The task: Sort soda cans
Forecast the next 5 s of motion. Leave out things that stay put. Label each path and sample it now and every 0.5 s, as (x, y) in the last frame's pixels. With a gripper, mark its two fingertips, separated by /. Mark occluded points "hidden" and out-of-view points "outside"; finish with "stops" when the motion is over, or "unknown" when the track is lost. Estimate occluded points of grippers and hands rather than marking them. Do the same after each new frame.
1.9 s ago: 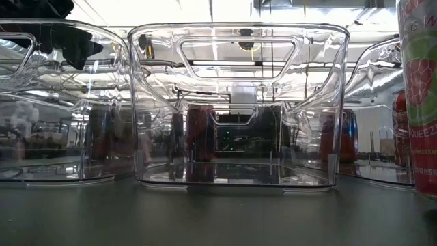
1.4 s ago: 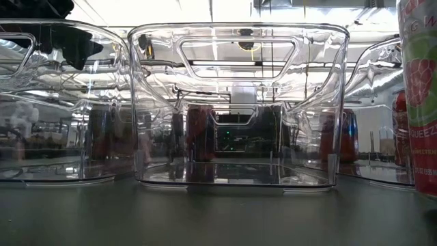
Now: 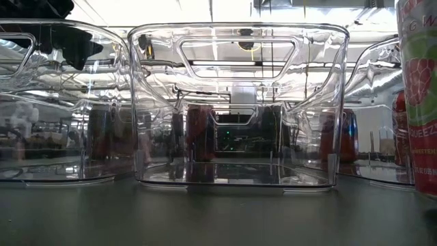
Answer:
pink and white Spindrift can: hidden hidden hidden (254, 4) (213, 17) (219, 43) (225, 68) (211, 109) (204, 119) (203, 120) (201, 122)
robot's right gripper: outside outside outside outside outside/(227, 13) (207, 6)/(235, 32) (212, 45)/(244, 62) (195, 91)/(229, 102) (188, 97)/(223, 108) (188, 98)/(223, 109) (184, 99)/(224, 112)

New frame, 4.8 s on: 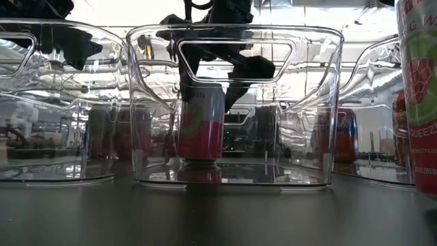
pink and white Spindrift can: (432, 92) (432, 92) (432, 92) (430, 93) (429, 94) (427, 94) hidden hidden hidden hidden (244, 113)
robot's right gripper: (186, 100)/(222, 111) (188, 69)/(228, 88) outside/(309, 12) outside outside outside outside outside outside (238, 13)/(275, 28) (227, 92)/(261, 99)

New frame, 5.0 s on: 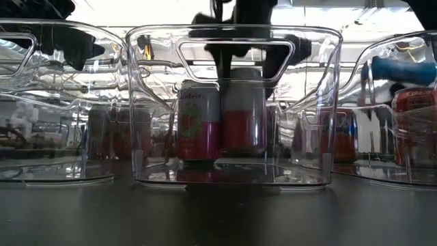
pink and white Spindrift can: (244, 113) (249, 124) (245, 122) stops
robot's left gripper: (107, 51)/(96, 40) (107, 51)/(96, 40) (107, 52)/(96, 39) (107, 52)/(96, 39) (111, 48)/(102, 33) (115, 56)/(109, 27) (111, 26)/outside (90, 3)/outside outside outside outside
robot's right gripper: (227, 92)/(261, 99) (225, 106)/(266, 111) (221, 104)/(265, 111) (218, 82)/(265, 93) (226, 11)/(280, 36) outside outside outside/(422, 13) outside outside outside

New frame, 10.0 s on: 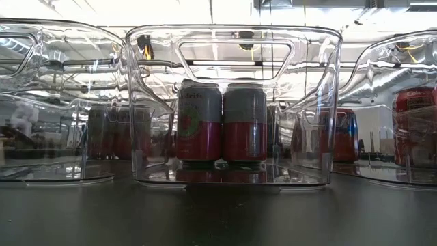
red Coke can: hidden (3, 29) (51, 4) (101, 3) (120, 14) (129, 9) (152, 3) (173, 0) hidden hidden hidden
robot's left gripper: outside outside outside outside (139, 13)/outside (149, 3)/outside outside outside outside outside outside

